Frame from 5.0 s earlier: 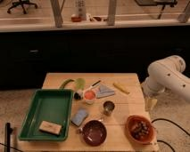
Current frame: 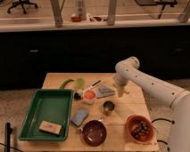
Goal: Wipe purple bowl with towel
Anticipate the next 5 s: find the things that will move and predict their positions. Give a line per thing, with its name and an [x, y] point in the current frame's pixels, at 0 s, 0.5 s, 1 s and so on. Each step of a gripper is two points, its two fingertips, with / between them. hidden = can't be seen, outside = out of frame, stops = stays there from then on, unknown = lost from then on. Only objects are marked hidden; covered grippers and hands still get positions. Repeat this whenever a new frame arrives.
robot's right gripper: [120, 97]/[114, 81] [119, 97]/[114, 81] [119, 98]/[114, 82] [118, 98]/[114, 82] [118, 98]/[114, 83] [118, 98]/[113, 83] [114, 99]/[107, 84] [112, 99]/[103, 86] [108, 95]/[105, 91] [108, 93]/[107, 92] [110, 90]/[110, 89]

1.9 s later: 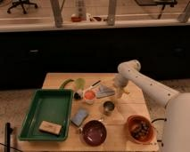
grey-blue towel: [104, 92] [104, 92] [104, 92] [104, 92] [103, 91] [103, 91] [103, 90] [103, 93] [103, 97] [103, 101] [102, 104]
robot's right gripper: [118, 98]/[113, 83] [118, 98]/[113, 83] [116, 99]/[109, 84] [112, 99]/[104, 86] [109, 97]/[105, 90] [107, 93]/[107, 92] [110, 91]/[109, 90] [112, 87]/[111, 86] [115, 88]/[114, 87] [117, 90]/[116, 89] [119, 93]/[118, 92]

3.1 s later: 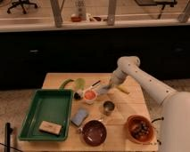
grey-blue towel: [103, 90] [103, 94] [103, 98] [103, 101] [102, 105] [102, 109] [102, 113] [102, 116] [102, 120] [102, 124] [102, 128]
robot's right gripper: [110, 90]/[110, 89] [112, 88]/[111, 87] [115, 88]/[114, 87] [117, 90]/[117, 89] [119, 93]/[118, 92] [120, 98]/[119, 97] [120, 104]/[119, 103] [118, 109]/[117, 108] [115, 114]/[114, 113] [111, 118]/[110, 117] [109, 121]/[108, 120]

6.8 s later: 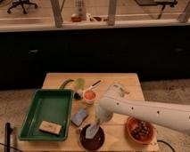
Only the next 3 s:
grey-blue towel: [92, 131] [87, 135] [86, 140] [92, 142] [96, 137] [91, 133] [84, 140]
robot's right gripper: [99, 123]/[98, 122] [92, 123]/[90, 123] [88, 132]/[86, 131] [98, 135]/[96, 135] [102, 126]/[101, 126] [94, 123]/[92, 123] [86, 134]/[85, 134]

